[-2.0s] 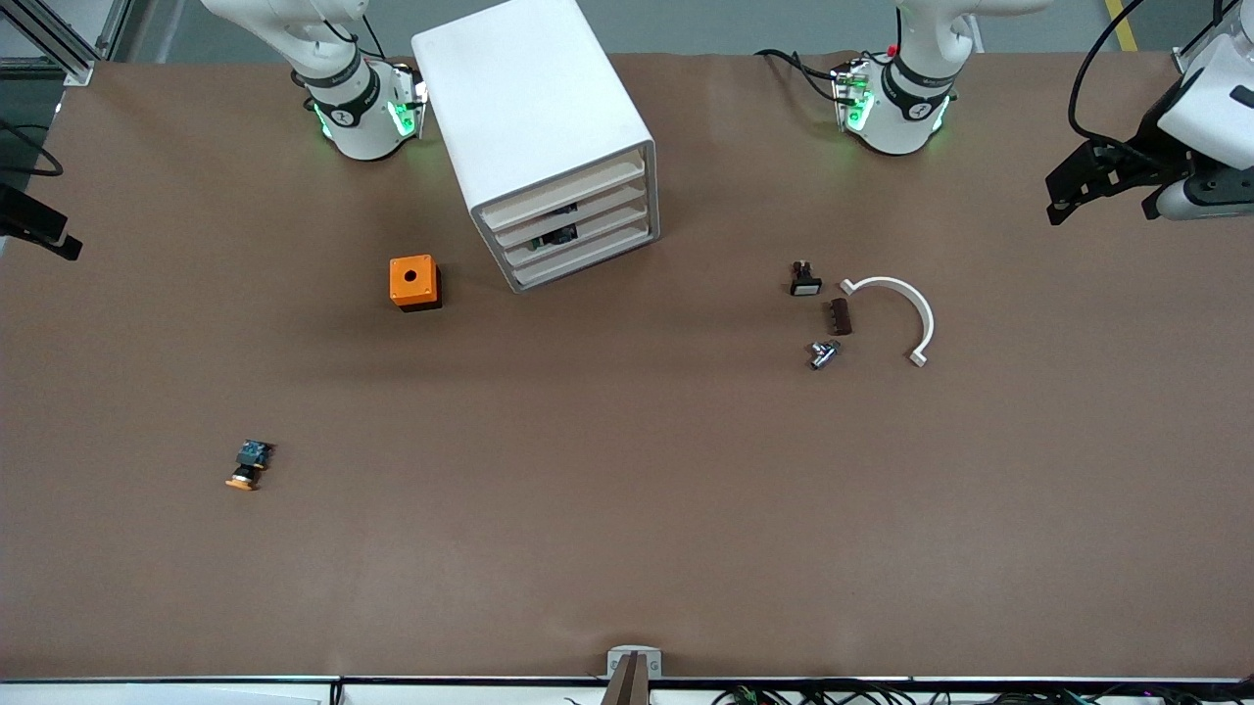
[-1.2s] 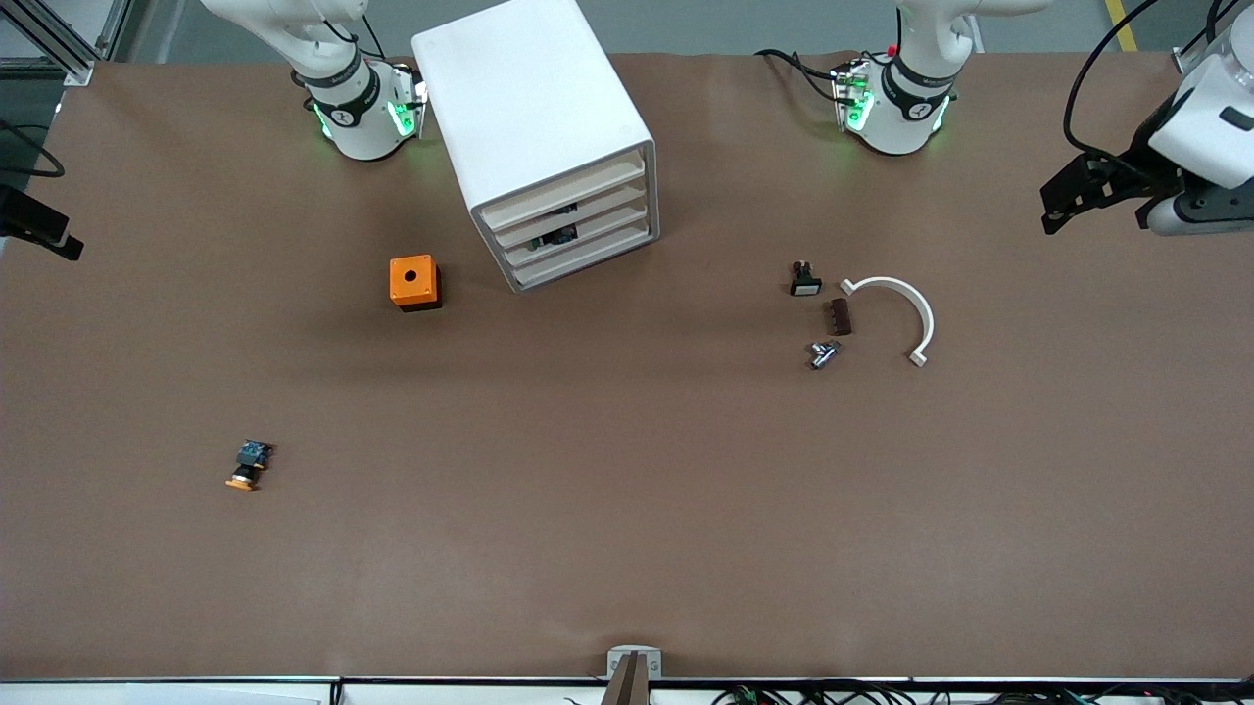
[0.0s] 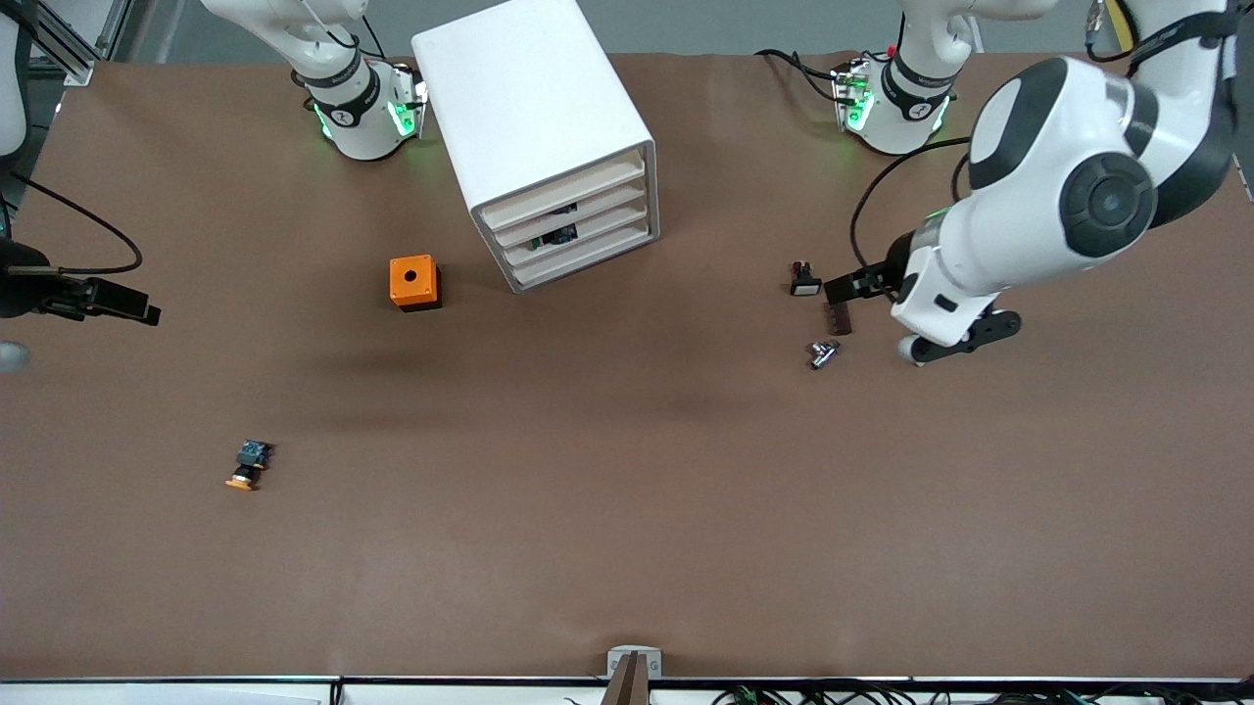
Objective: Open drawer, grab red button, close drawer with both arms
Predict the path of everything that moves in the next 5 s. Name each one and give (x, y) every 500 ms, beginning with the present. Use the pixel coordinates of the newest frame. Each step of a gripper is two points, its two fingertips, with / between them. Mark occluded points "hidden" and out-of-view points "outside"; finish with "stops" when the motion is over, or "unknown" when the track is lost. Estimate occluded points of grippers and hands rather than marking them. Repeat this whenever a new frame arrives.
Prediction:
red push button: hidden hidden hidden hidden hidden hidden hidden hidden (576, 246) (594, 284) (594, 284)
white drawer: (545, 159) (545, 159) (545, 159) (545, 159) (545, 159) (545, 159) (545, 159) (550, 170) (570, 209) (588, 245) (588, 245)
robot's left gripper: (834, 294)/(896, 275) (739, 300)/(788, 264) (696, 310)/(722, 257) (651, 291)/(657, 236) (627, 274)/(619, 229) (617, 259)/(609, 225) (602, 228)/(595, 203) (593, 206)/(592, 201) (622, 258)/(620, 253) (641, 300)/(639, 282) (687, 338)/(684, 295)
robot's right gripper: (87, 313)/(155, 317) (128, 317)/(193, 330) (225, 317)/(282, 348) (315, 316)/(363, 357) (383, 323)/(424, 368) (425, 324)/(460, 373) (453, 326)/(484, 377) (478, 322)/(505, 375) (490, 316)/(516, 371) (515, 308)/(541, 363) (555, 288)/(581, 340)

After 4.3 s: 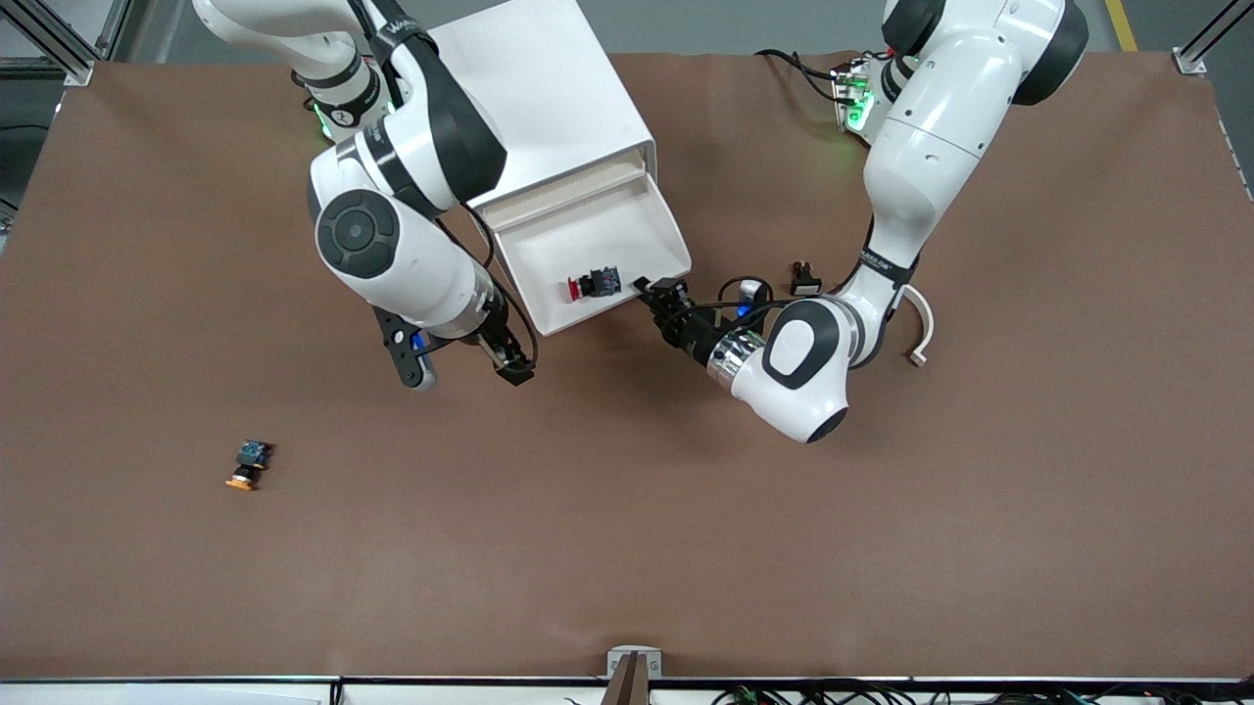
red push button: (594, 284) (594, 284) (594, 284) (593, 284) (591, 284) (588, 284) (510, 316) (392, 377) (307, 426) (264, 462) (273, 471)
white drawer: (588, 245) (588, 245) (588, 245) (588, 245) (588, 245) (588, 245) (588, 245) (584, 238) (569, 208) (555, 180) (548, 165)
robot's left gripper: (637, 288)/(636, 280) (666, 324)/(663, 287) (723, 355)/(720, 311) (745, 374)/(751, 324) (756, 375)/(776, 323) (732, 366)/(763, 319) (670, 367)/(709, 329) (612, 316)/(659, 288) (590, 273)/(638, 248) (580, 253)/(627, 229) (569, 234)/(617, 212)
robot's right gripper: (502, 311)/(528, 366) (542, 294)/(567, 348) (575, 271)/(601, 320) (588, 262)/(613, 307) (593, 274)/(607, 298) (589, 269)/(603, 291) (521, 290)/(542, 310) (395, 353)/(422, 366) (284, 402)/(314, 405) (255, 447)/(283, 445) (265, 464)/(291, 461)

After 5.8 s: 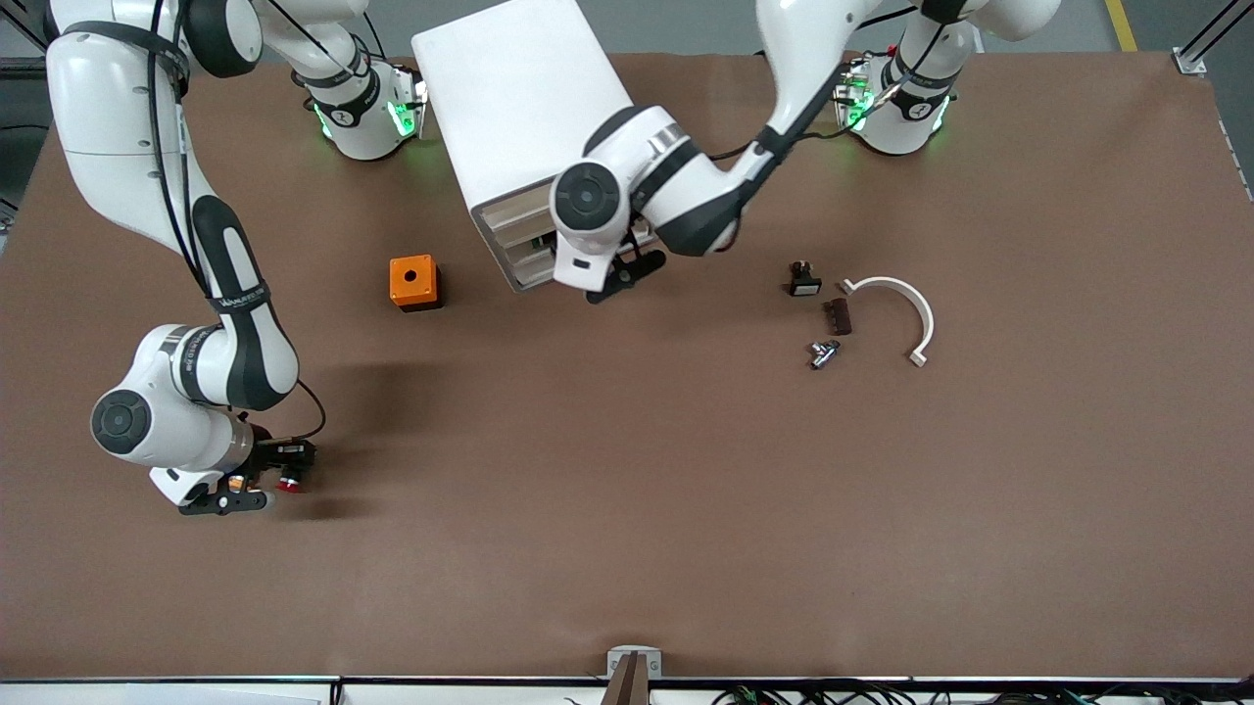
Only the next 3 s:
robot's left gripper: (577, 256)/(624, 228) (684, 345)/(736, 309) (866, 327)/(934, 295) (1029, 282)/(1111, 253) (1119, 237)/(1207, 217) (1116, 229)/(1203, 217) (1095, 227)/(1183, 217)
robot's right gripper: (277, 462)/(307, 459) (218, 458)/(273, 456) (146, 421)/(206, 425) (100, 342)/(164, 349) (66, 288)/(131, 299) (39, 272)/(109, 285) (46, 270)/(116, 283)

